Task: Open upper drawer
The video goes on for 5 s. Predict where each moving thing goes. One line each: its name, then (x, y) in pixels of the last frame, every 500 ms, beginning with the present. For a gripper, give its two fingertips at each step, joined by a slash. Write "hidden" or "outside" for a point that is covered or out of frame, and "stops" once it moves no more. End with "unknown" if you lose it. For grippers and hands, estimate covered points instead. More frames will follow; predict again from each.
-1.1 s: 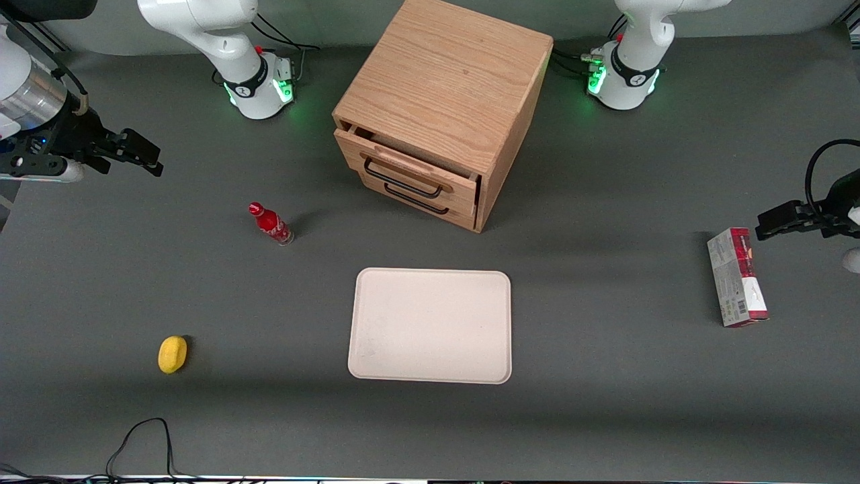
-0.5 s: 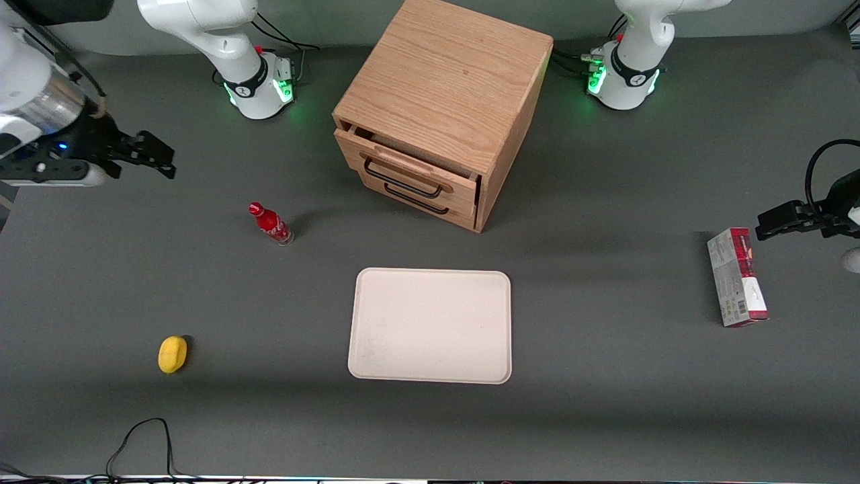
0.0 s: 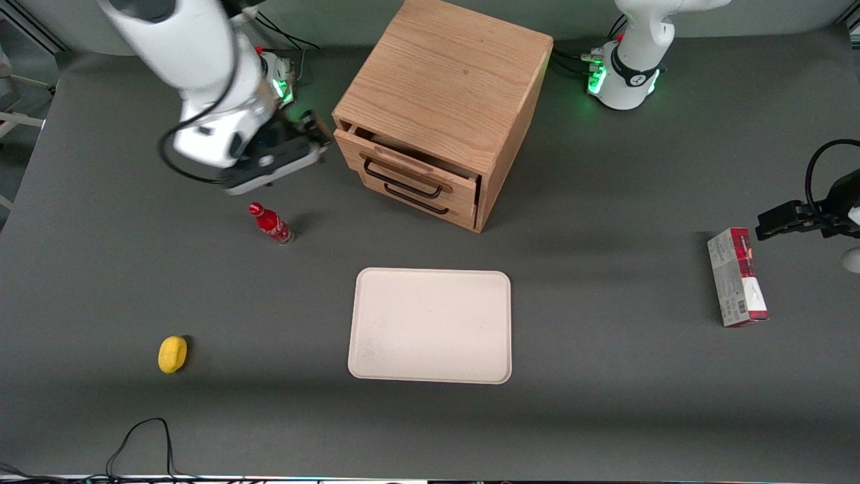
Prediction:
wooden upper drawer with black handle: (433, 118) (433, 118) (433, 118) (430, 124) (418, 150) (397, 187) (387, 206) (380, 218) stops
gripper: (266, 182)/(316, 161) (348, 178)/(376, 139) (378, 209)/(399, 170) (386, 220)/(405, 182) (375, 245)/(393, 206) (337, 296)/(357, 256) (309, 320)/(334, 281) (248, 328)/(286, 287) (175, 253)/(226, 234) (113, 176)/(162, 170) (109, 181)/(160, 178)

